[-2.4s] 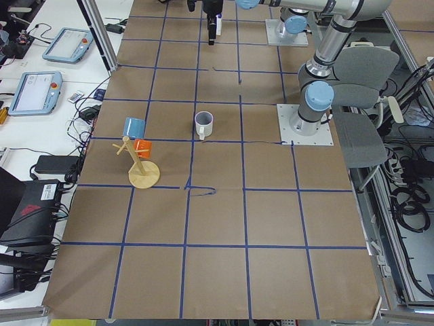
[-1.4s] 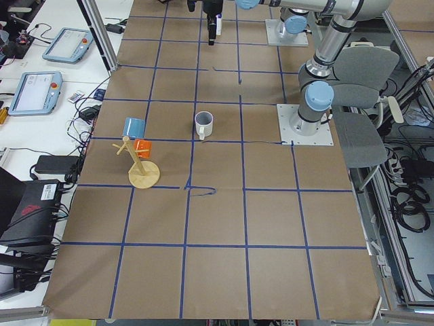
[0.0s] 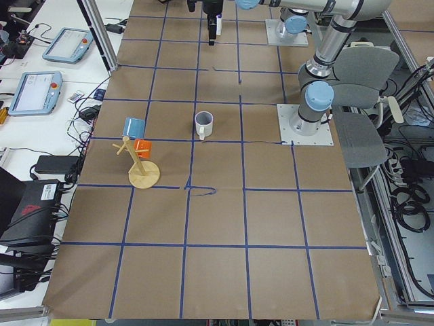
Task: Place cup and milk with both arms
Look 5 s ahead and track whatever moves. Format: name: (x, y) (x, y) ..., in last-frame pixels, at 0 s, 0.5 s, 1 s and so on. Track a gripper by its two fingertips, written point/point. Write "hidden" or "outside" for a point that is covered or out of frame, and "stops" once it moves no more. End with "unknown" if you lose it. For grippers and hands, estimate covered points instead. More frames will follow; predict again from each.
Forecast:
white mug: (204, 125) (204, 125) (204, 125) (204, 125) (204, 125) (204, 125) (204, 125) (202, 125) (200, 118) (202, 94) (220, 67)
left gripper: (212, 46)/(212, 43) (212, 46)/(212, 43) (211, 47)/(212, 44) (211, 48)/(212, 45) (211, 61)/(211, 57) (208, 86)/(208, 80) (202, 111)/(203, 106) (201, 117)/(202, 113) (202, 110)/(202, 107) (203, 86)/(203, 83) (220, 58)/(220, 56)

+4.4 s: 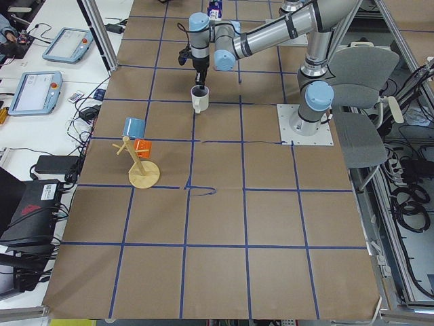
white mug: (199, 98) (217, 71) (232, 63) (236, 62) stops
blue and white milk carton: (214, 18) (213, 16) (210, 14) (210, 16) (212, 19) (219, 29) (225, 37) (228, 42) stops
left gripper: (201, 90)/(201, 87) (218, 62)/(218, 60) (232, 55)/(232, 52) (228, 51)/(229, 48) (218, 48)/(220, 45) (211, 47)/(213, 43) (210, 47)/(211, 43) (212, 48)/(213, 44) stops
right gripper: outside outside outside outside (212, 6)/(213, 3) (219, 15)/(220, 12) (224, 22)/(226, 19) (227, 26)/(228, 22) (226, 28)/(227, 23) (224, 28)/(224, 23) outside

